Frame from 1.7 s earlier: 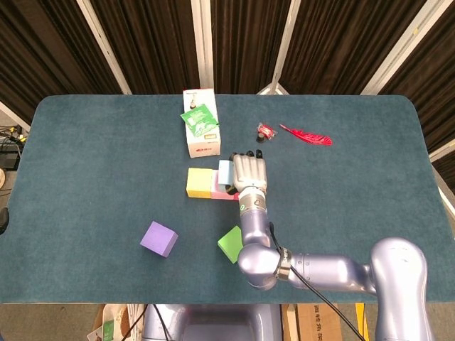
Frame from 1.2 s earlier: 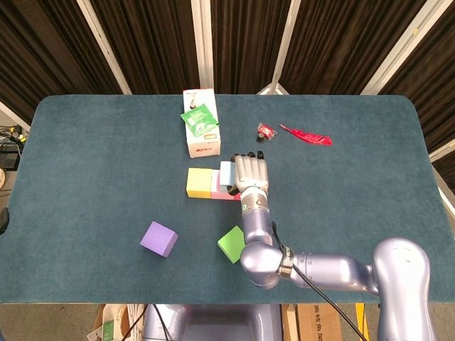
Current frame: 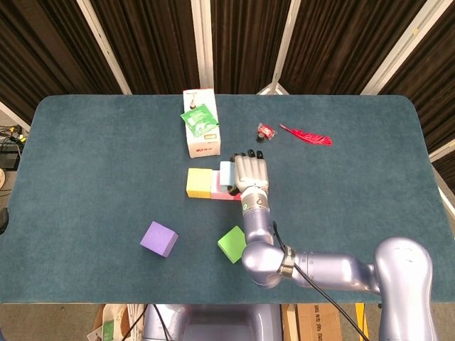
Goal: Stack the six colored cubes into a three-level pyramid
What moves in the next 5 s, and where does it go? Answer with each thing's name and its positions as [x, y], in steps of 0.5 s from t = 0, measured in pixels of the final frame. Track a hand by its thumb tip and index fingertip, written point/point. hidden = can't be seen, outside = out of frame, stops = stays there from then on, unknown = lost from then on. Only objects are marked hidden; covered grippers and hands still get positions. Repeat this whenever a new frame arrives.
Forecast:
left robot hand: [5, 208]/[0, 174] [4, 208]/[0, 174] [4, 208]/[0, 174] [5, 208]/[0, 174] [14, 211]/[0, 174] [48, 224]/[37, 184] [85, 232]/[86, 190] [116, 239]/[128, 196] [144, 245]/[164, 205] [152, 242]/[175, 213] [143, 249]/[164, 213]
right robot hand: [228, 188]/[231, 158] [229, 187]/[232, 157] [229, 188]/[232, 157] [229, 191]/[232, 151] [284, 181]/[294, 129] [355, 207]/[373, 154] [385, 236]/[400, 187] [389, 243]/[402, 198] [390, 242]/[407, 198] [395, 244]/[412, 199] [396, 243]/[415, 198]

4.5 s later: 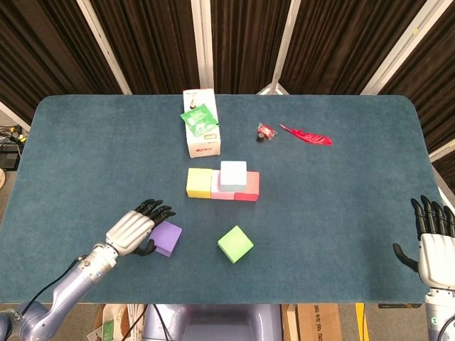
purple cube: [164, 238] [162, 241] [161, 242] [161, 242] [161, 242] [159, 235] [155, 206] [172, 179] [181, 171] [191, 171] [201, 173]
left robot hand: [152, 242]/[175, 213] [143, 249]/[164, 213] [142, 256]/[162, 218] [148, 259]/[168, 225] [153, 256]/[170, 226] [151, 247]/[167, 220] [148, 220]/[161, 189] [168, 191]/[179, 162] [179, 182]/[188, 154] [188, 183]/[196, 155] [198, 185]/[206, 156]

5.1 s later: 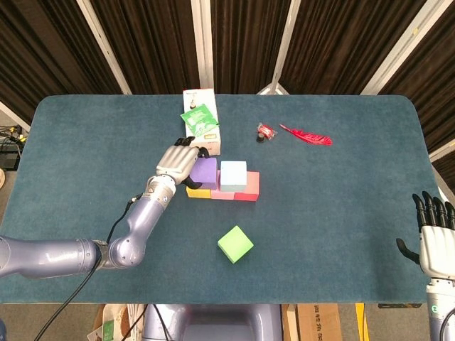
left robot hand: [200, 185]/[208, 156] [201, 186]/[208, 158] [201, 187]/[208, 159] [202, 186]/[209, 158] [203, 185]/[210, 158] [203, 186]/[210, 159] [203, 185]/[211, 158] [203, 186]/[213, 155] [200, 179]/[210, 143] [154, 178]/[166, 136] [82, 217]/[86, 174]
right robot hand: [397, 239]/[414, 195] [399, 238]/[416, 194] [400, 238]/[418, 194] [400, 238]/[418, 194] [400, 238]/[418, 194] [400, 238]/[418, 194] [400, 238]/[418, 194] [400, 238]/[418, 194] [400, 239]/[417, 194] [390, 240]/[404, 195] [367, 249]/[369, 201]

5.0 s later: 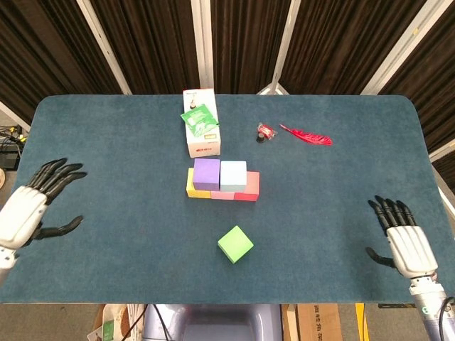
green cube: [235, 244] [235, 244] [235, 244] [235, 244] [235, 244] [235, 244] [235, 244] [235, 244] [236, 245] [236, 246] [253, 246]
left robot hand: [82, 217]/[86, 174] [62, 242]/[59, 202] [46, 234]/[35, 194] [36, 225]/[18, 187] [32, 221]/[12, 183] [29, 221]/[10, 184] [31, 220]/[9, 183] [31, 220]/[10, 183] [31, 220]/[10, 183] [30, 219]/[8, 182] [27, 219]/[5, 181]
right robot hand: [367, 249]/[369, 201] [331, 274]/[315, 227] [297, 270]/[275, 227] [271, 266]/[246, 225] [256, 262]/[229, 222] [250, 260]/[223, 223] [247, 260]/[219, 227] [249, 258]/[223, 227] [250, 259]/[226, 231] [249, 259]/[226, 233] [263, 259]/[243, 232]

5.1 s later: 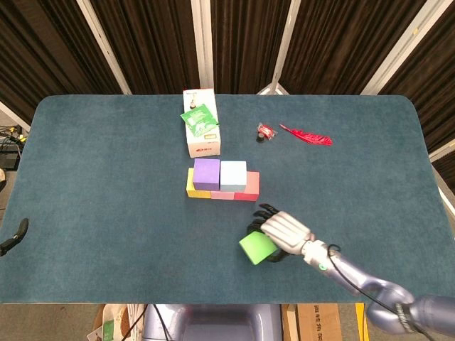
green cube: [258, 246] [328, 224] [294, 165] [237, 160] [214, 160] [213, 161] [217, 162] stops
left robot hand: [26, 219]/[5, 181] [24, 221]/[6, 183] [27, 217]/[12, 179] [15, 212]/[0, 175] [15, 211]/[0, 175] [10, 210]/[0, 175] stops
right robot hand: [268, 259]/[248, 232] [335, 240]/[321, 206] [298, 180]/[291, 143] [237, 172]/[234, 140] [213, 172]/[213, 140] [211, 173]/[211, 141] [215, 173]/[216, 142] stops

